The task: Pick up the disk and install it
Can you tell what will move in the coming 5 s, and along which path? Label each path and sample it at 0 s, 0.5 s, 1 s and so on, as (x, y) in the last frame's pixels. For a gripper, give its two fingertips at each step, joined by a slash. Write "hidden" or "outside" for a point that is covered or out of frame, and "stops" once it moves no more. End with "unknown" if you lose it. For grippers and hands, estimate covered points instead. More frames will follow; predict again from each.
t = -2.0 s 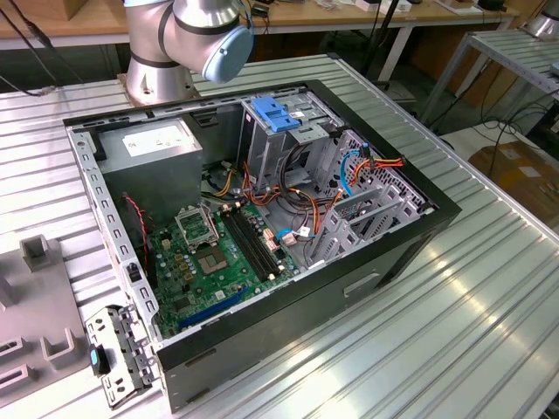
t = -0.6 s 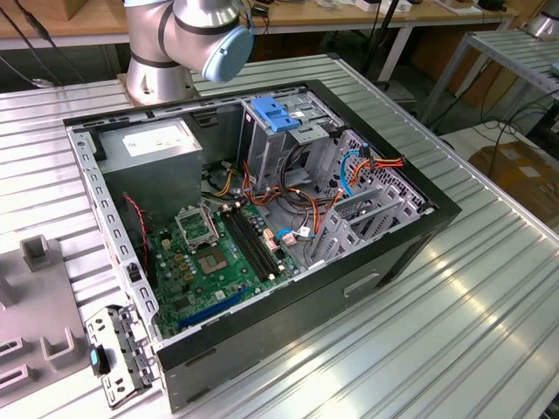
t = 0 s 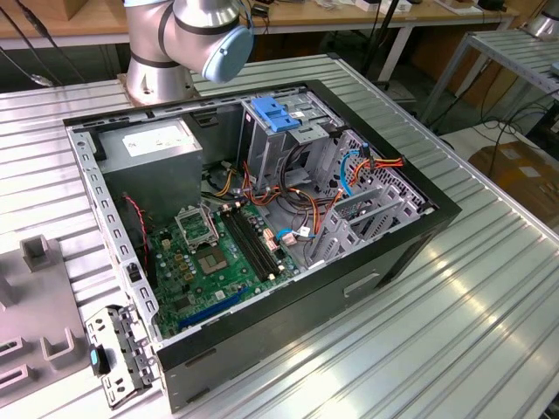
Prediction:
hard disk in blue caddy: hidden hidden hidden hidden hidden hidden hidden hidden (5, 115) (9, 101) (14, 79)

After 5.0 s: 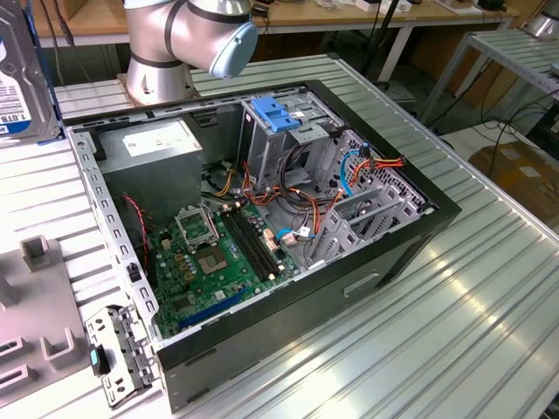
hard disk in blue caddy: (14, 79) (26, 75) (40, 72) (57, 69) (75, 67) (92, 65) (108, 64) (116, 64) (119, 65) (127, 65) (135, 66)
gripper: outside outside outside outside (17, 22)/(22, 38) (43, 21)/(48, 36) (65, 20)/(72, 34) (74, 20)/(81, 34) (77, 23)/(84, 37) (83, 25)/(90, 40) (98, 26)/(104, 39)

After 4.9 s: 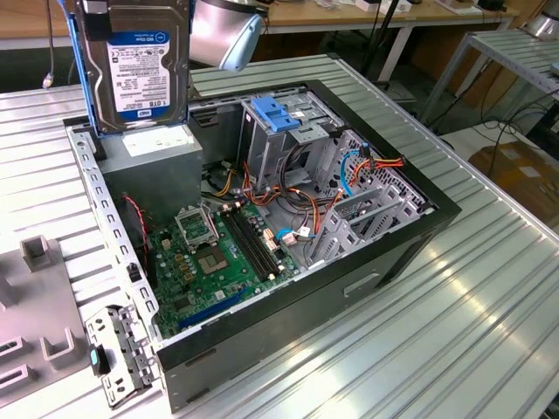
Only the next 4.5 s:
hard disk in blue caddy: (134, 65) (141, 67) (149, 68) (157, 69) (161, 71) (162, 73) (164, 75) (166, 77) (168, 79) (170, 81)
gripper: (94, 26)/(101, 40) (113, 25)/(120, 39) (118, 26)/(125, 40) (121, 29)/(128, 43) (125, 35)/(133, 50) (125, 36)/(133, 51) (126, 37)/(133, 51) (126, 37)/(134, 51) (127, 39)/(135, 53) (131, 44)/(139, 59)

